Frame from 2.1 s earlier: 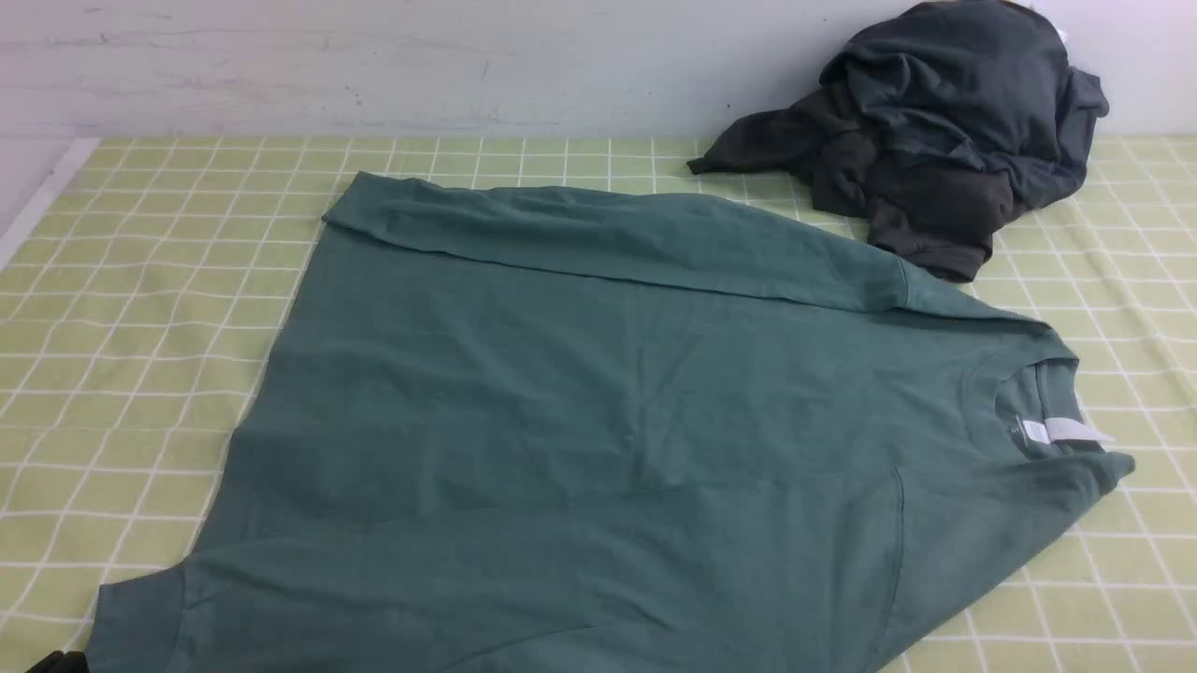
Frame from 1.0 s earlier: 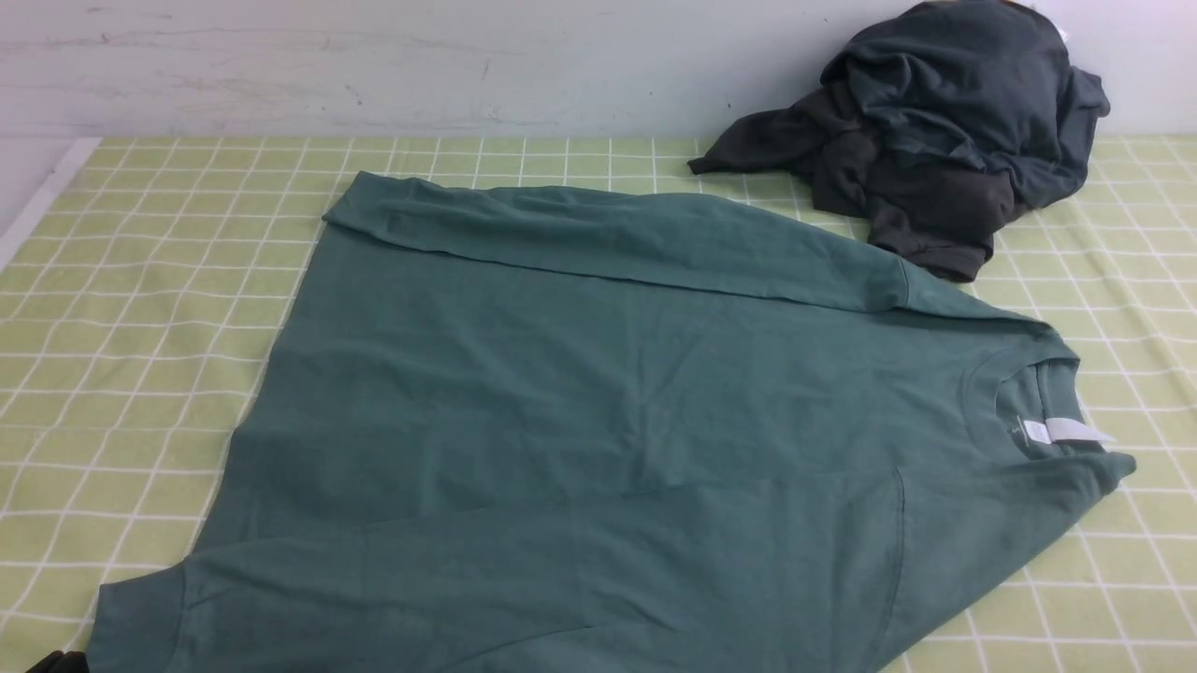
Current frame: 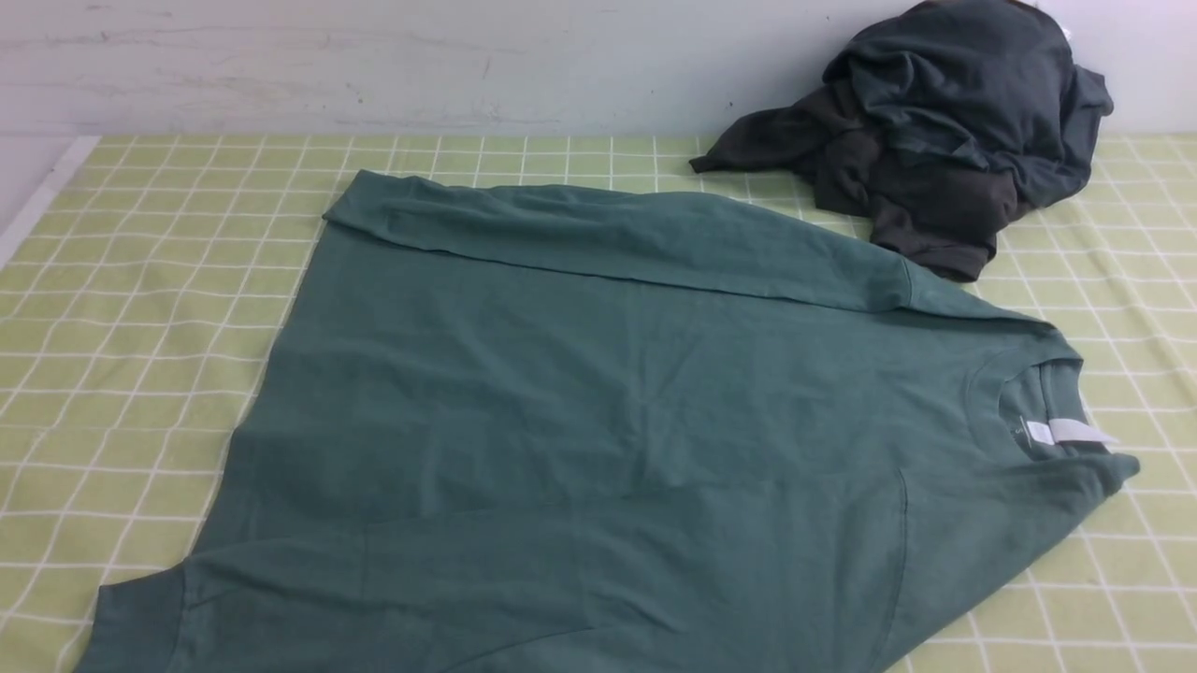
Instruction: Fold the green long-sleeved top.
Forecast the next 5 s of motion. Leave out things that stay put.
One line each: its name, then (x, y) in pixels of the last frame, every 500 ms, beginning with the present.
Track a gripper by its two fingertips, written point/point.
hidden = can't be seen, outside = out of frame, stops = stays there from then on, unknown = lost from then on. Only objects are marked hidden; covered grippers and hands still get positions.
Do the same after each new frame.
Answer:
robot's left gripper: outside (34, 279)/(34, 279) (234, 603)/(234, 603) (92, 584)/(151, 567) (125, 594)/(144, 588) (228, 347)/(232, 347) (292, 224)/(295, 224) (312, 232)/(350, 235) (342, 215)/(376, 213) (362, 199)/(362, 199) (350, 176)/(362, 175)
robot's right gripper: outside outside (1159, 487)/(1160, 487) (916, 621)/(916, 621) (890, 597)/(890, 597) (889, 593)/(889, 593) (892, 589)/(892, 589) (886, 580)/(886, 580) (866, 594)/(866, 594) (857, 589)/(857, 589) (856, 589)/(856, 589)

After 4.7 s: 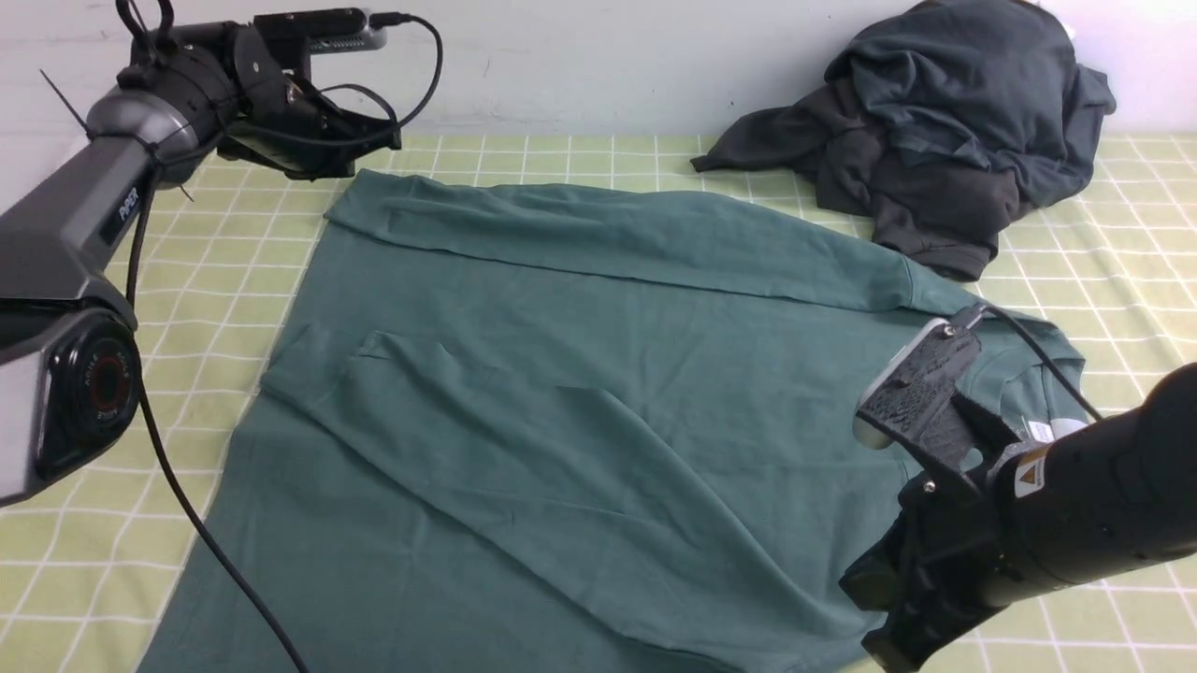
robot's left gripper: (361, 165)/(361, 165) (336, 191)/(375, 188) (360, 202)/(366, 202) (348, 189)/(384, 190) (369, 191)/(371, 191) (341, 72)/(342, 72) (273, 359)/(275, 359) (224, 399)/(256, 407) (163, 603)/(195, 669) (186, 666)/outside outside
robot's right gripper: (856, 589)/(856, 589) (851, 597)/(851, 597) (847, 606)/(847, 606) (846, 607)/(846, 607) (840, 610)/(840, 610) (853, 600)/(853, 600) (913, 533)/(913, 533) (902, 564)/(902, 564) (893, 613)/(893, 613) (893, 620)/(893, 620) (887, 621)/(887, 621)

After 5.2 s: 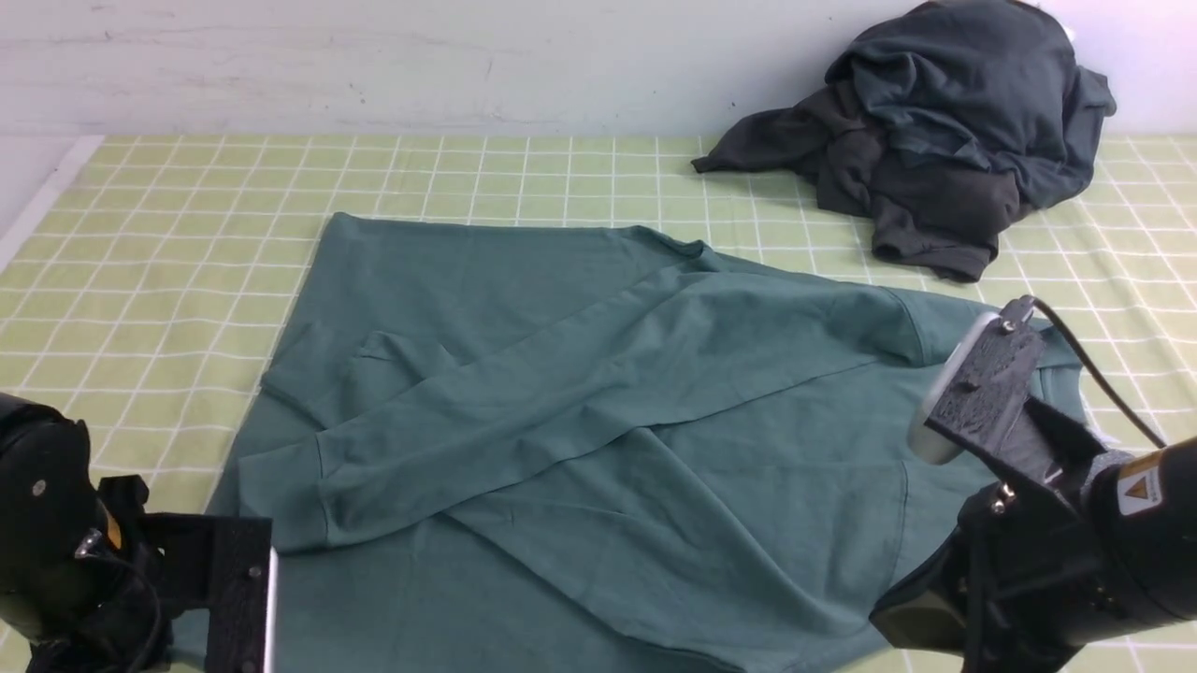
green long-sleeved top: (598, 464) (603, 461) (605, 459) (610, 454) (617, 387) (643, 327) (656, 341) stops
robot's left gripper: (149, 660)/(149, 663) (180, 629)/(181, 630) (226, 627)/(228, 628) (221, 634)/(223, 635) (192, 331)/(194, 332) (310, 200)/(312, 200) (291, 198)/(335, 198) (260, 52)/(292, 55) (104, 179)/(124, 182) (93, 499)/(112, 502) (119, 491)/(138, 494)
robot's right gripper: (886, 621)/(886, 621) (889, 480)/(891, 473) (965, 630)/(945, 581) (955, 588)/(954, 582) (1015, 486)/(1016, 484) (942, 251)/(943, 249) (911, 276)/(940, 251) (703, 318)/(703, 317) (714, 191)/(718, 189) (1002, 214)/(1014, 213) (1073, 372)/(1142, 385)

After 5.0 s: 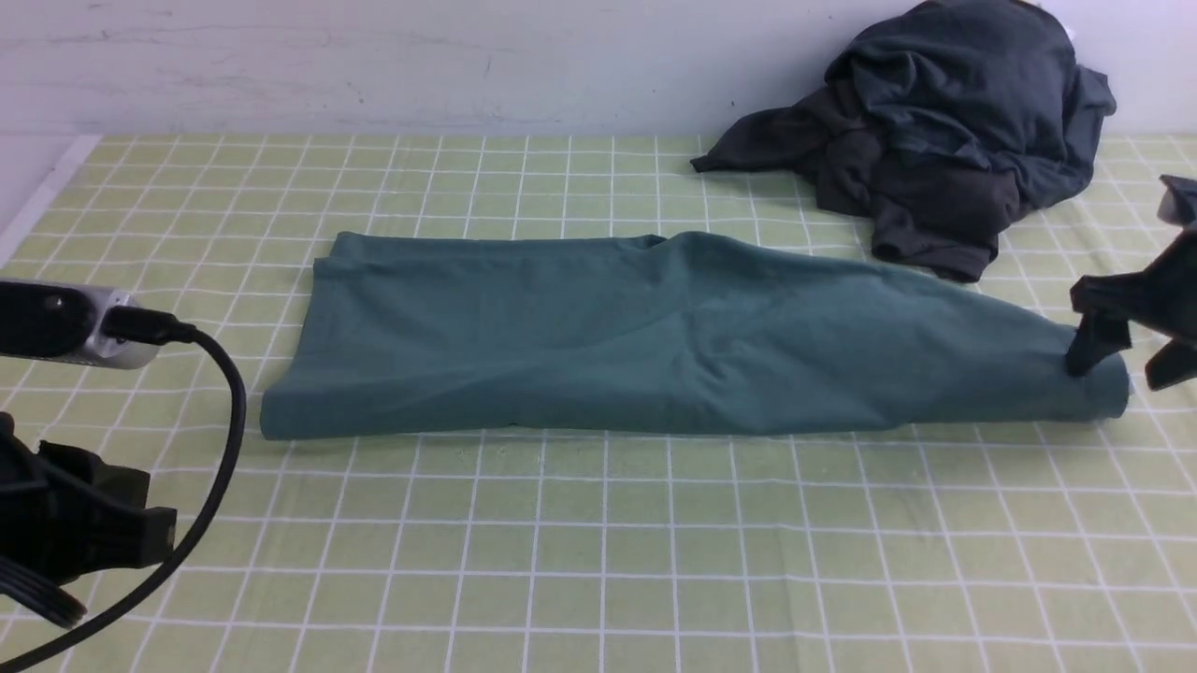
green long-sleeved top: (658, 340) (658, 338) (754, 290) (632, 350) (634, 344) (634, 348) (634, 346) (636, 350) stops
robot's left gripper: (119, 491)/(138, 494) (142, 487)/(160, 488) (148, 489)/(166, 491) (148, 484)/(166, 486) (139, 481)/(157, 484) (139, 474)/(157, 476) (139, 485)/(157, 488) (148, 485)/(166, 487) (140, 484)/(158, 487) (63, 454)/(84, 458) outside
robot's right gripper: (1073, 372)/(1142, 385) (1066, 359)/(1070, 359) (1070, 49)/(1073, 49) (512, 313)/(517, 310) (504, 235)/(549, 205) (460, 377)/(461, 376) (644, 187)/(651, 184) (821, 385)/(871, 380) (821, 397)/(829, 397) (842, 402)/(858, 398) (938, 256)/(959, 251)

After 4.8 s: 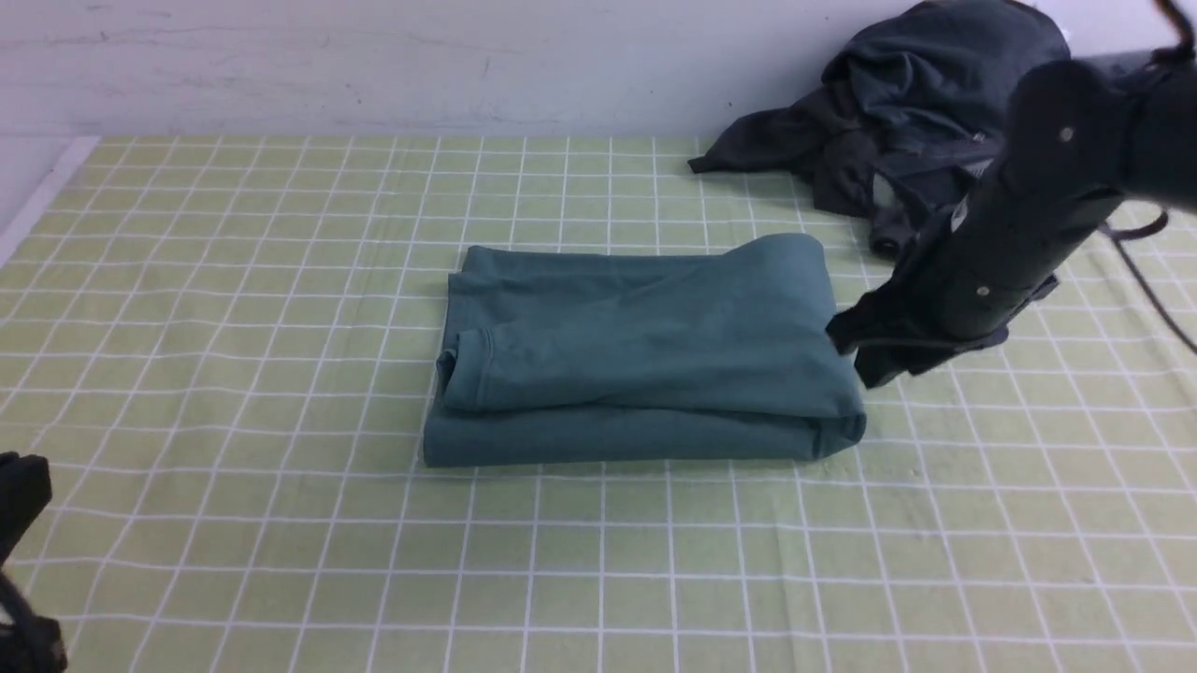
robot's left gripper: (34, 476)/(41, 478) (34, 588)/(34, 588) (38, 592)/(38, 592) (39, 593)/(39, 593) (39, 592)/(39, 592) (39, 593)/(39, 593) (39, 593)/(39, 593) (52, 662)/(52, 662) (74, 669)/(74, 669) outside outside
robot's right gripper: (863, 383)/(900, 373) (1120, 263)/(1121, 263) (1166, 522)/(1166, 522) outside outside outside stops

